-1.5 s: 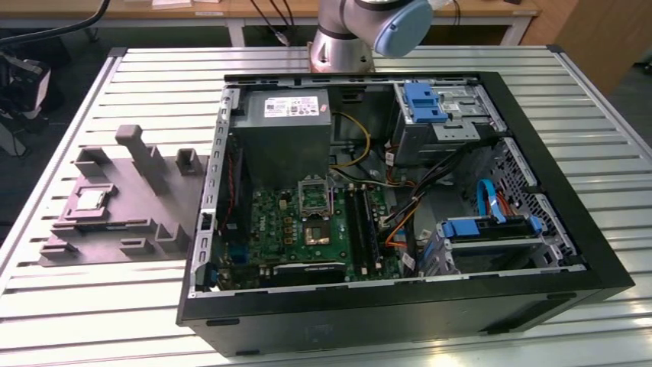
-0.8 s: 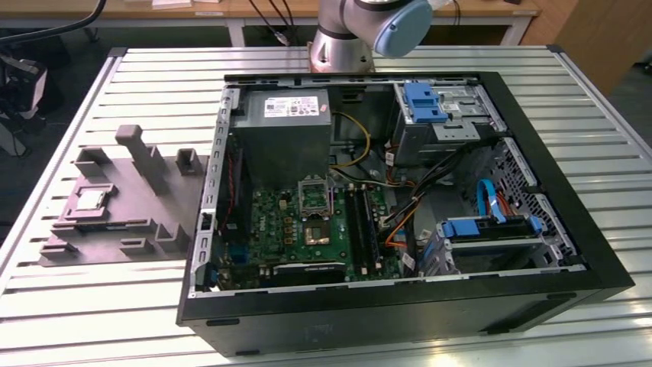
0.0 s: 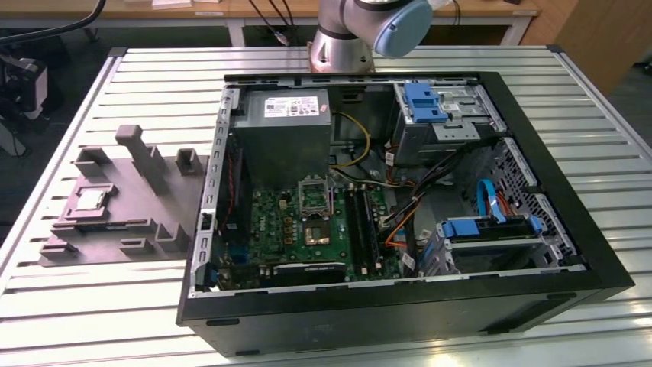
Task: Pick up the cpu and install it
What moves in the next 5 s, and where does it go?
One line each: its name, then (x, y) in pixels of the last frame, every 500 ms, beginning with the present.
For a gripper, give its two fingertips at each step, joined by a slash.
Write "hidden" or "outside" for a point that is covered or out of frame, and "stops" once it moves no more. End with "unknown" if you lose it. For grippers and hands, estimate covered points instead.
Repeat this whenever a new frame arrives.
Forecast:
gripper: (40, 139)/(35, 139) (48, 139)/(27, 139) (54, 137)/(17, 138) (56, 137)/(14, 138) (55, 139)/(12, 141) (58, 137)/(15, 139) (58, 140)/(15, 141) stops

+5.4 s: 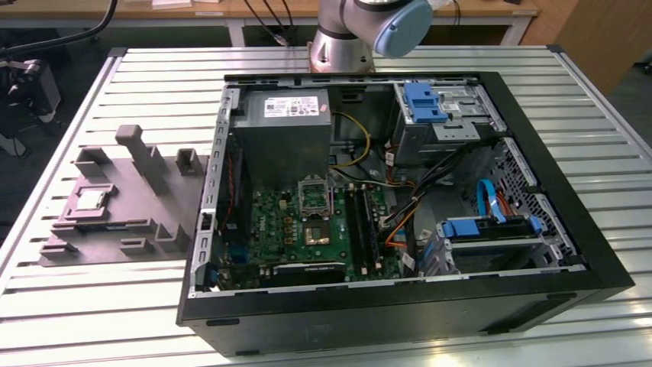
gripper: (55, 142)/(17, 144) (55, 143)/(17, 145) (55, 143)/(18, 146) (55, 144)/(18, 146) (59, 148)/(23, 150) (60, 149)/(23, 151) (60, 149)/(24, 152) stops

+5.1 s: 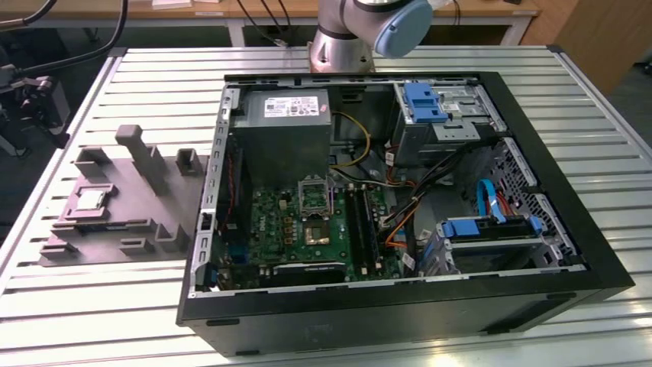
gripper: (64, 153)/(28, 155) (64, 153)/(28, 156) (65, 154)/(29, 156) (65, 155)/(29, 157) (66, 156)/(30, 158) (67, 157)/(31, 159) (67, 157)/(32, 159) (67, 157)/(32, 159) (67, 157)/(32, 159) (69, 160)/(33, 162) (72, 164)/(37, 166)

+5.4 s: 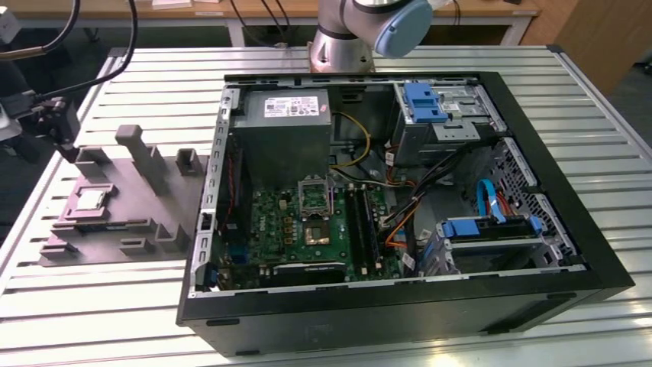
gripper: (75, 167)/(40, 169) (77, 170)/(43, 172) (79, 172)/(45, 174) (81, 175)/(47, 177) (83, 179)/(50, 181) (85, 182)/(52, 185) (88, 186)/(56, 188) (91, 190)/(59, 192) (94, 194)/(63, 195) (98, 196)/(66, 198) (100, 198)/(68, 200)

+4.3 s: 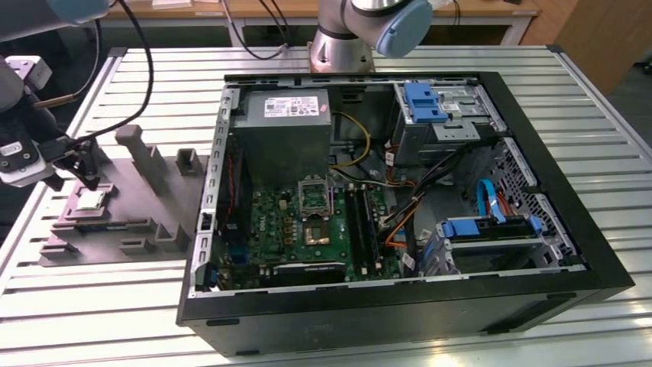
gripper: (96, 195)/(65, 197) (99, 197)/(68, 199) (101, 199)/(70, 201) (103, 202)/(72, 203) (105, 204)/(75, 205) stops

